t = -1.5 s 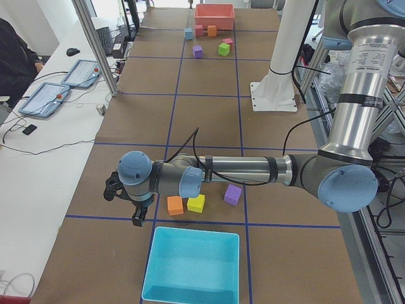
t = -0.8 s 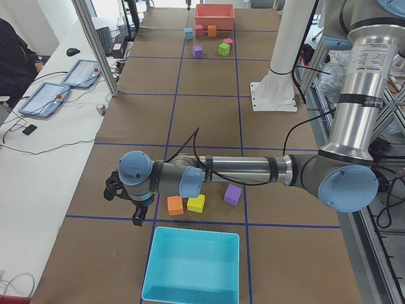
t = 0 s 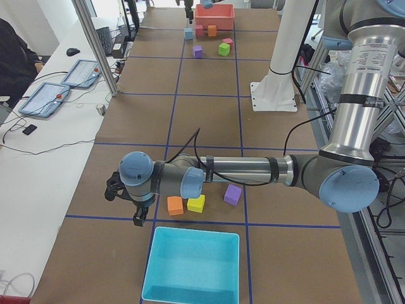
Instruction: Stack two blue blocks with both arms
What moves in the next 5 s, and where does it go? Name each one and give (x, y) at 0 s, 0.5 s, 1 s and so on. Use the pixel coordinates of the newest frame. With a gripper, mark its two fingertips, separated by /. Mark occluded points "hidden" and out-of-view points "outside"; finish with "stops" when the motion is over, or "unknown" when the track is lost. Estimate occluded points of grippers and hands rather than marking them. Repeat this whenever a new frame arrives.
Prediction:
light blue block: (189, 34) (189, 34) (189, 34) (189, 34) (189, 34) (188, 34) (187, 35) (185, 37) (183, 42) (181, 47) (194, 65)
robot's right gripper: (191, 23)/(188, 18) (190, 28)/(187, 22) (189, 31)/(186, 25) (189, 32)/(185, 27) (189, 33)/(186, 28) (189, 35)/(186, 29) (189, 36)/(187, 32) (185, 35)/(182, 32) (176, 30)/(175, 26) (178, 45)/(178, 41) (193, 67)/(194, 63)

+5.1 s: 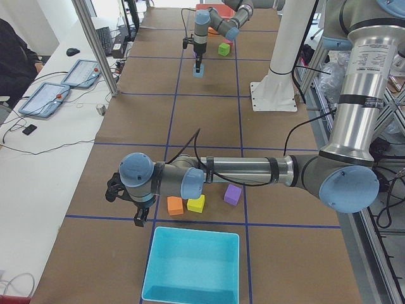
light blue block: (198, 70) (202, 78) (206, 86) (205, 89) (203, 89) stops
robot's left gripper: (144, 220)/(151, 196) (144, 220)/(151, 196) (145, 221)/(152, 197) (145, 222)/(152, 198) (145, 222)/(153, 198) (145, 222)/(153, 198) (145, 222)/(152, 198) (142, 213)/(149, 189) (136, 185)/(142, 164) (144, 170)/(150, 152) (149, 179)/(156, 163)
robot's right gripper: (198, 72)/(199, 68) (208, 85)/(209, 80) (207, 90)/(207, 85) (204, 90)/(204, 85) (202, 91)/(203, 86) (202, 93)/(202, 87) (201, 93)/(202, 85) (186, 74)/(187, 67) (170, 31)/(171, 26) (174, 3)/outside outside

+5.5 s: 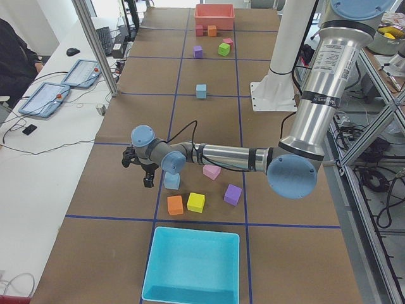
light blue block: (171, 181) (171, 181) (171, 181) (171, 181) (171, 181) (171, 179) (171, 177) (170, 176) (168, 148) (175, 109) (186, 92)
robot's left gripper: (151, 185)/(156, 168) (155, 184)/(160, 167) (159, 186)/(165, 170) (166, 191)/(171, 175) (169, 191)/(174, 175) (171, 188)/(176, 174) (171, 187)/(175, 175) (170, 184)/(174, 173) (167, 165)/(170, 154) (173, 116)/(174, 106) (194, 95)/(194, 87)

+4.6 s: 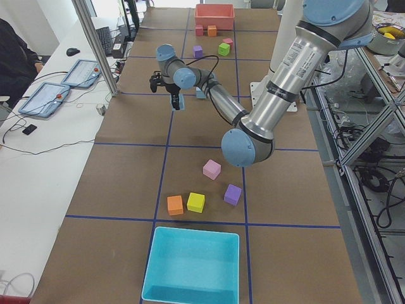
light blue block: (178, 102) (188, 91) (198, 80) (199, 81) (201, 82) stops
robot's left gripper: (177, 111)/(178, 102) (195, 93)/(195, 86) (198, 87)/(198, 80) (201, 89)/(201, 82) (201, 89)/(202, 82) (201, 89)/(201, 82) (200, 89)/(201, 83) (201, 91)/(202, 83) (201, 87)/(203, 77) (195, 75)/(196, 64) (162, 98)/(169, 86)

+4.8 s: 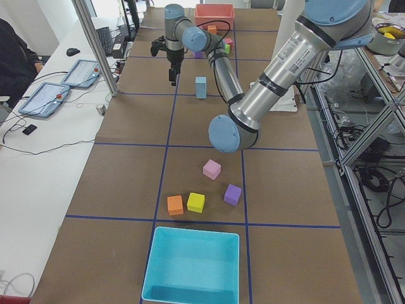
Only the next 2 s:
robot's left gripper: (173, 87)/(177, 75) (143, 128)/(154, 113) (129, 170)/(141, 152) (128, 203)/(140, 182) (129, 209)/(140, 188)

